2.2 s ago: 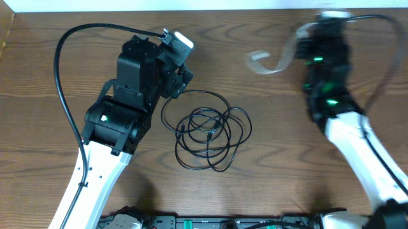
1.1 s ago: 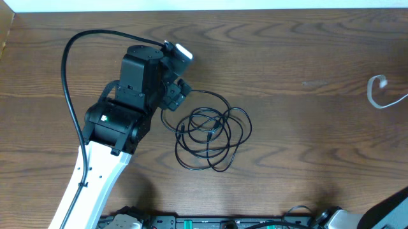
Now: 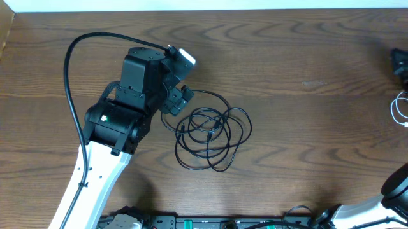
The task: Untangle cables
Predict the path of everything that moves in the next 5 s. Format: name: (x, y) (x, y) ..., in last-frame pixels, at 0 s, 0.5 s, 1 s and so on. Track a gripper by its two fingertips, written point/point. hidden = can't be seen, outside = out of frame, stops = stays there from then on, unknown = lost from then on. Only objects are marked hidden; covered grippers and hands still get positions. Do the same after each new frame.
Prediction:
black cable: (207, 128) (207, 128) (207, 128) (207, 128) (207, 128) (208, 126) (208, 125) (217, 99) (233, 80) (251, 81) (258, 87)
black cable: (205, 136) (205, 136) (205, 136) (205, 136) (205, 136) (205, 136) (204, 136) (209, 125) (213, 117) stops
robot's left gripper: (153, 61)/(183, 85) (153, 63)/(186, 83) (152, 65)/(186, 83) (152, 68)/(186, 86) (152, 69)/(186, 86) (152, 69)/(186, 87) (152, 69)/(186, 87) (152, 71)/(185, 89) (175, 82)/(202, 100) (190, 96)/(212, 113) (192, 93)/(215, 110)
robot's right gripper: (394, 50)/(402, 67) (282, 69)/(302, 81) (244, 91)/(268, 105) (221, 104)/(241, 117) (226, 122)/(242, 132) (229, 127)/(237, 131) (230, 119)/(230, 119) (237, 48)/(237, 48) (298, 11)/(298, 11) (378, 6)/(378, 6) (383, 20)/(383, 20)

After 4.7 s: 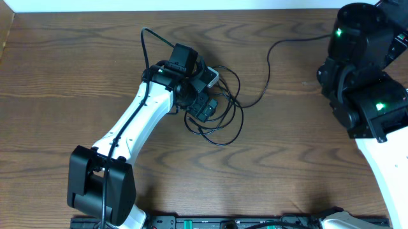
black cable: (258, 84) (257, 89) (257, 94) (256, 97) (256, 83) (256, 83) (256, 83) (258, 79) (289, 82) (315, 85) (328, 83)
black cable: (214, 117) (214, 117) (214, 117) (214, 117) (214, 117) (214, 117) (214, 117) (214, 117) (222, 102) (235, 101) (244, 103)
robot's left gripper: (191, 95)/(213, 112) (191, 86)/(214, 105) (179, 83)/(207, 108) (179, 86)/(207, 111) (179, 86)/(207, 110) (179, 86)/(207, 111) (179, 86)/(207, 111) (178, 90)/(206, 114) (177, 90)/(205, 114) (177, 91)/(205, 115) (178, 98)/(203, 121)
robot's right gripper: (393, 11)/(393, 11) (361, 21)/(367, 24) (260, 70)/(284, 57) (239, 104)/(252, 85) (227, 111)/(236, 89) (222, 111)/(230, 91) (224, 107)/(225, 104) (233, 78)/(233, 78) outside outside outside

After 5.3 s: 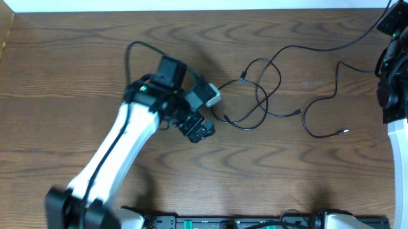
black cable: (326, 80) (326, 81) (326, 83) (326, 83) (326, 83) (326, 83) (325, 85) (309, 76) (311, 75) (326, 88) (348, 109)
black cable: (244, 103) (244, 103) (244, 103) (244, 103) (244, 103) (243, 104) (241, 105) (201, 86) (125, 79) (88, 87) (89, 101)
robot's left gripper: (198, 110)/(214, 132) (235, 107)/(244, 132) (243, 95)/(252, 120) (211, 86)/(227, 105) (202, 85)/(221, 98) (207, 91)/(224, 102) (215, 98)/(215, 99) (160, 68)/(161, 69) (29, 88)/(31, 87) (33, 85)/(35, 85) (36, 83)/(38, 82)
robot's right gripper: outside outside outside (407, 18)/(407, 18) (404, 21)/(404, 21) (402, 23)/(402, 23) (401, 23)/(401, 23) (403, 22)/(403, 22) (404, 22)/(404, 22) outside outside

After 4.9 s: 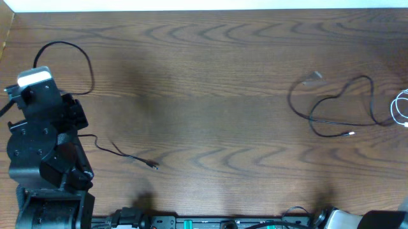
white cable: (401, 108) (401, 108) (402, 112) (402, 116) (402, 116) hidden hidden (402, 116) stops
black cable: (347, 108) (350, 111) (351, 109) (351, 111) (351, 111) (351, 111) (351, 111) (351, 111) (350, 110) (348, 105) (351, 97)
black cable: (86, 102) (99, 99) (96, 102) (100, 102) stops
robot's left gripper: (35, 83)/(38, 83) (51, 75)/(53, 74) (59, 73)/(61, 72) stops
robot's right gripper: outside outside outside outside (403, 34)/outside (361, 77)/(376, 107) (349, 94)/(354, 125) (339, 106)/(345, 135) (333, 101)/(342, 127) (315, 98)/(321, 120) (313, 80)/(321, 97)

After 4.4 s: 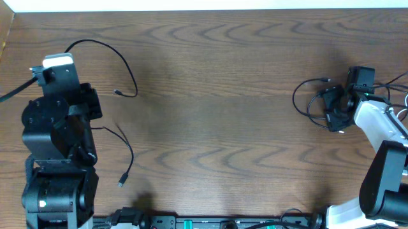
black cable: (347, 107) (350, 99) (353, 91) (377, 92) (387, 111) stops
black cable: (100, 102) (100, 102) (100, 102) (100, 102) (100, 102) (102, 102) (104, 102) (108, 102) (119, 102) (139, 102) (188, 70)
robot's left gripper: (61, 73)/(63, 73) (62, 73)/(64, 72) (62, 73)/(64, 72) (62, 73)/(64, 72) (63, 74)/(65, 74) (68, 73)/(70, 73) (72, 72)/(74, 72) (76, 70)/(78, 70) (103, 64)/(105, 65) (138, 61)/(140, 61) (203, 37)/(204, 38)
robot's right gripper: (320, 97)/(327, 120) (311, 84)/(319, 106) (336, 82)/(336, 82) outside outside outside (391, 97)/(397, 128) (337, 52)/(351, 75) (267, 63)/(293, 56) (262, 60)/(293, 45) (236, 75)/(263, 55)

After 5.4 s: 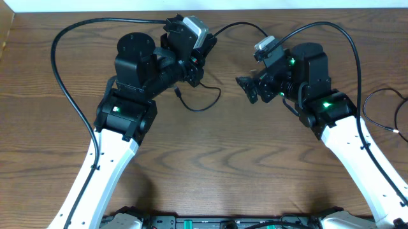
black cable: (215, 67) (214, 67) (215, 74) (216, 77) (218, 75) (237, 54) hidden (379, 114) (365, 100) (362, 97) (362, 97)
robot's left gripper: (213, 36)/(214, 37) (213, 37)/(214, 38) (212, 48)/(213, 49) (214, 53)/(215, 54) (214, 57)/(216, 58) (194, 53)/(221, 71) (186, 60)/(212, 76) (184, 68)/(210, 84) stops
robot's right gripper: (238, 78)/(265, 57) (241, 54)/(271, 32) (243, 38)/(277, 16) (233, 44)/(258, 26) (234, 37)/(234, 37) (343, 21)/(343, 21) outside outside outside (352, 64)/(371, 77) (326, 82)/(351, 87)

